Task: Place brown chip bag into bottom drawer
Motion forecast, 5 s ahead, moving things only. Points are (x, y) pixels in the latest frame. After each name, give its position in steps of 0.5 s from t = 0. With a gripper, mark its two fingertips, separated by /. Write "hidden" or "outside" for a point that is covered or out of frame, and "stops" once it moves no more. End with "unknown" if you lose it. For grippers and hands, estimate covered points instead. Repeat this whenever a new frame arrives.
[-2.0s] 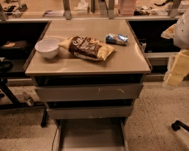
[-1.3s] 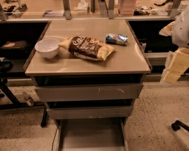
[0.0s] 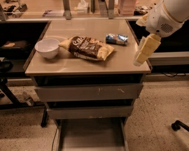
robot gripper: (136, 64)/(137, 23) (122, 57)/(125, 16) (105, 46)/(110, 9) (96, 44)/(102, 12) (91, 49)/(99, 19) (89, 54)/(97, 27) (87, 60)/(95, 34) (88, 58)/(95, 37) (88, 57)/(94, 40) (89, 54)/(94, 43) (90, 51)/(93, 46)

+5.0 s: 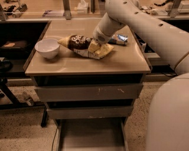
brown chip bag: (86, 47) (87, 48) (90, 52) (98, 62) (104, 77) (100, 99) (95, 121) (96, 122) (97, 128) (102, 129) (110, 122)
robot gripper: (90, 51)/(93, 46) (92, 52)/(94, 47) (96, 56)/(99, 50) (105, 66)/(108, 59) (113, 80)/(116, 73) (109, 102)/(112, 94) (105, 124)/(108, 115) (105, 126)/(107, 117) (104, 132)/(106, 125) (107, 132)/(110, 126) (116, 126)/(118, 120)

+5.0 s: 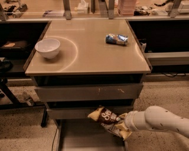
brown chip bag: (110, 122) (109, 122) (108, 120) (106, 119) (105, 122) (103, 124) (100, 129) (98, 135) (98, 137) (99, 137) (98, 135)
robot gripper: (116, 126)/(118, 120) (115, 126)/(117, 120) (113, 124)/(115, 119) (113, 124)/(114, 118) (113, 127)/(114, 122) (111, 129)/(112, 123) (107, 133)/(108, 127) (105, 138)/(106, 133) (105, 140)/(105, 135) (105, 139)/(106, 135) (104, 138)/(105, 134)

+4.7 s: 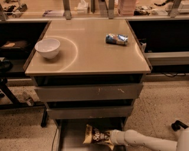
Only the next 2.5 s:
brown chip bag: (99, 137) (98, 134) (97, 132) (97, 132) (96, 133) (95, 133)
robot gripper: (105, 139)/(106, 134) (104, 138)/(105, 133) (102, 137)/(103, 132) (102, 137)/(104, 132) (101, 139)/(104, 129) (101, 141)/(103, 127)

